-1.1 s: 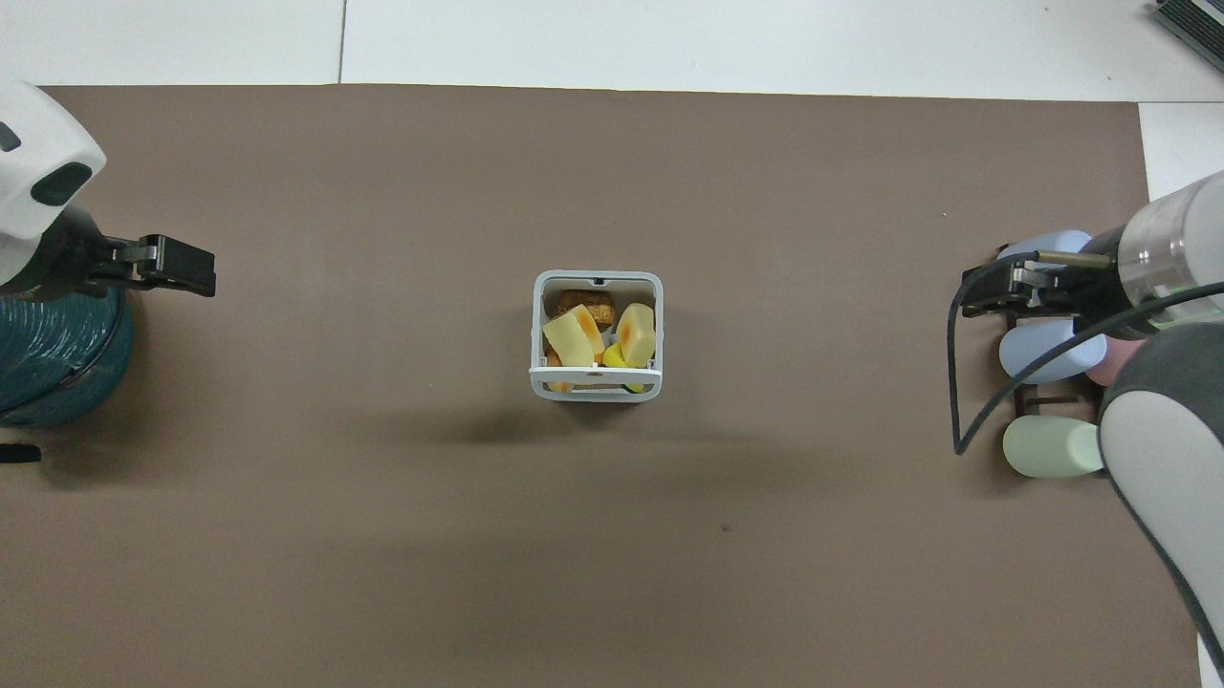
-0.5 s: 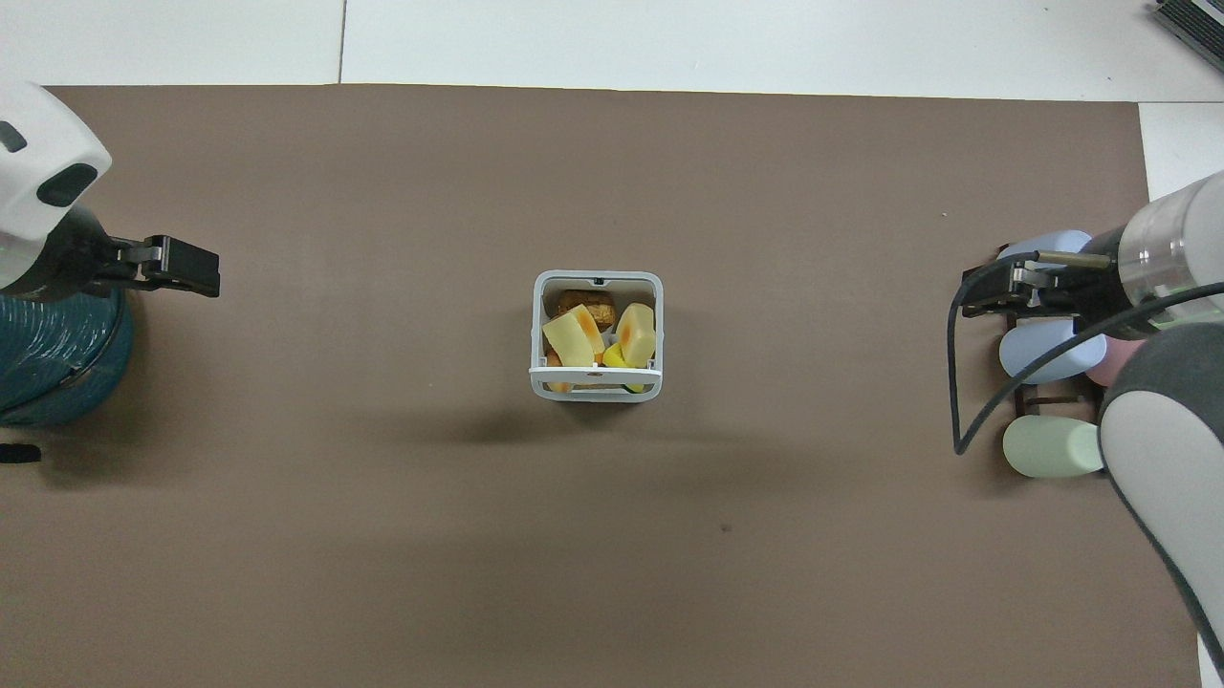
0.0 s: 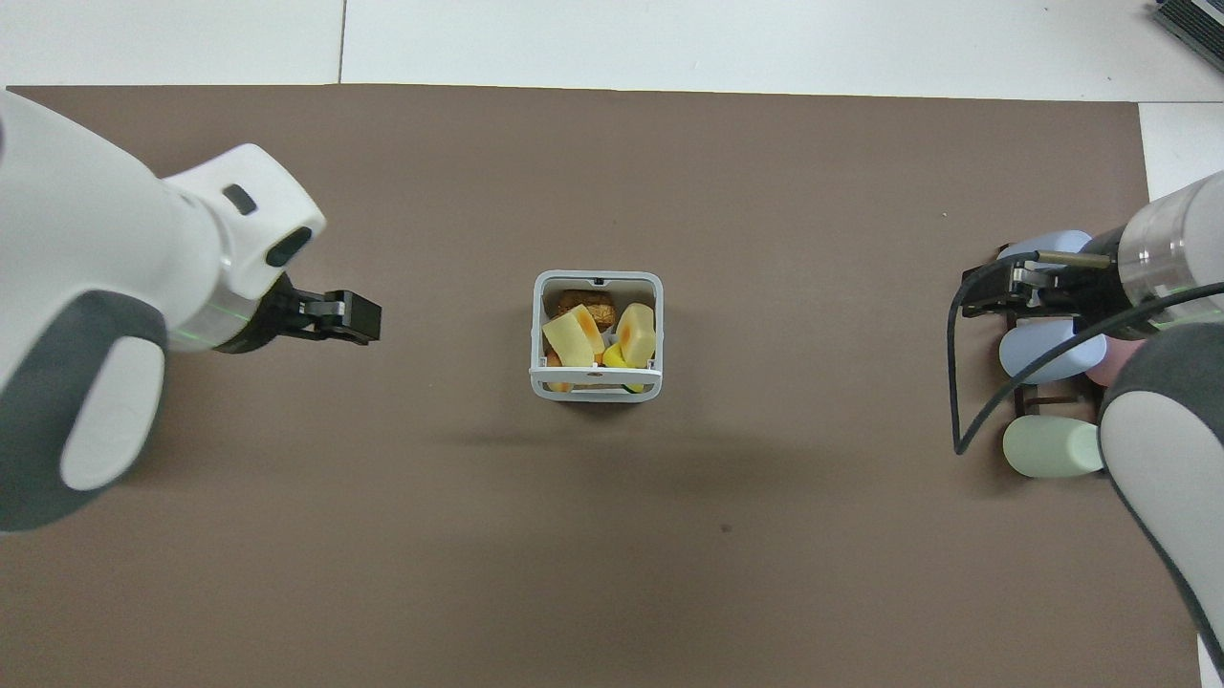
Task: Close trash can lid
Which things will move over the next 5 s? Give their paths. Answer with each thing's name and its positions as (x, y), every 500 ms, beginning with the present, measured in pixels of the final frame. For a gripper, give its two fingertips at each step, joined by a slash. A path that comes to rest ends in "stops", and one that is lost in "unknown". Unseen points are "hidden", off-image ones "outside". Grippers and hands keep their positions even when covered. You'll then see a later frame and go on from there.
white trash can lid: (597, 378) (597, 378) (597, 378) (597, 362) (597, 338) stops
robot's left gripper: (360, 333)/(263, 330) (503, 434)/(467, 436) (569, 432)/(551, 435) (599, 364)/(583, 369) (584, 311)/(573, 316) (589, 314)/(581, 318) (595, 310)/(586, 315) (601, 310)/(592, 314) (519, 290)/(508, 295) (352, 291)/(336, 293) (208, 293)/(183, 296)

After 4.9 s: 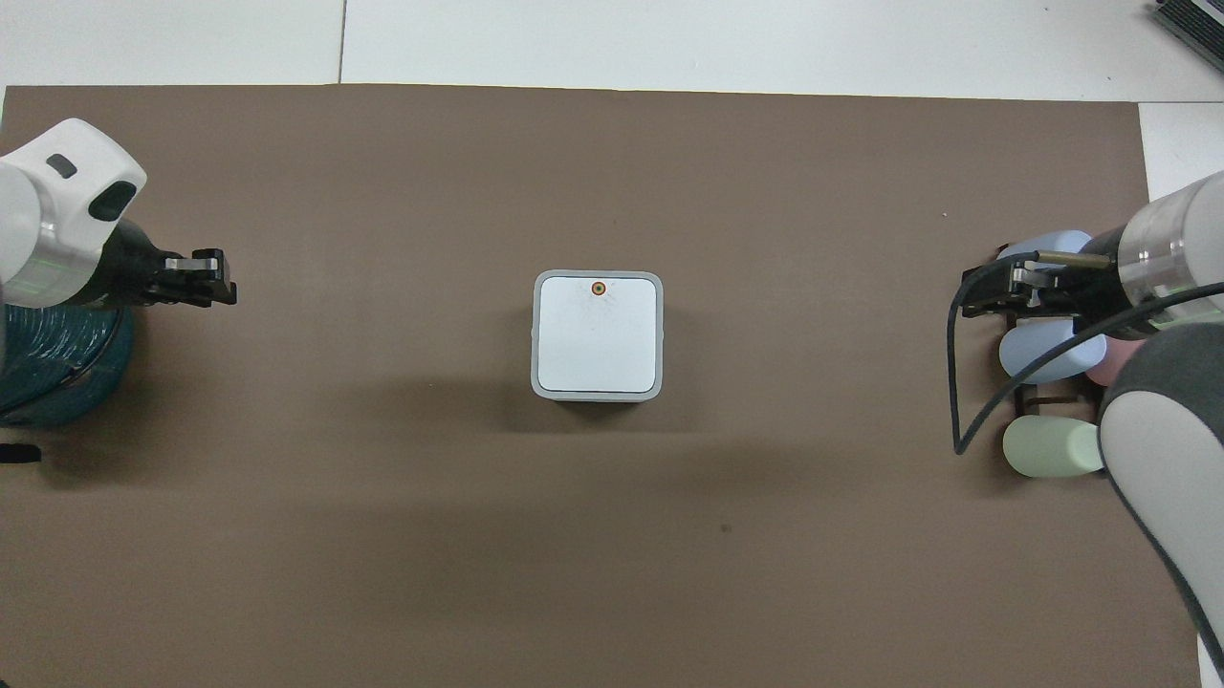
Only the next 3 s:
robot's left gripper: (217, 291)/(192, 294) (164, 306)/(107, 309) (181, 301)/(76, 305) (155, 302)/(48, 303) stops

